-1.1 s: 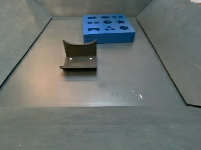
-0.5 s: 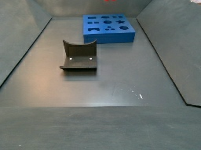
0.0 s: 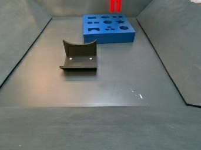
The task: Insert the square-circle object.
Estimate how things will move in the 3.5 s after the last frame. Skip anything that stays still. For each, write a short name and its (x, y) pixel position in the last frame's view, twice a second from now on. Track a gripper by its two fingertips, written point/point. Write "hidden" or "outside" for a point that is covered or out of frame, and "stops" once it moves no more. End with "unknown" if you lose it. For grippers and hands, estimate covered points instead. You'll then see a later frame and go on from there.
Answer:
red square-circle peg: (116, 2) (117, 6) (119, 7) (119, 8) (117, 10) (117, 13) (119, 14) (122, 16)
robot gripper: outside (111, 4)/(124, 3) (113, 4)/(125, 4) (113, 6)/(125, 5) (111, 9)/(123, 8) (111, 12)/(123, 11) (113, 14)/(125, 13) (116, 15)/(128, 15)

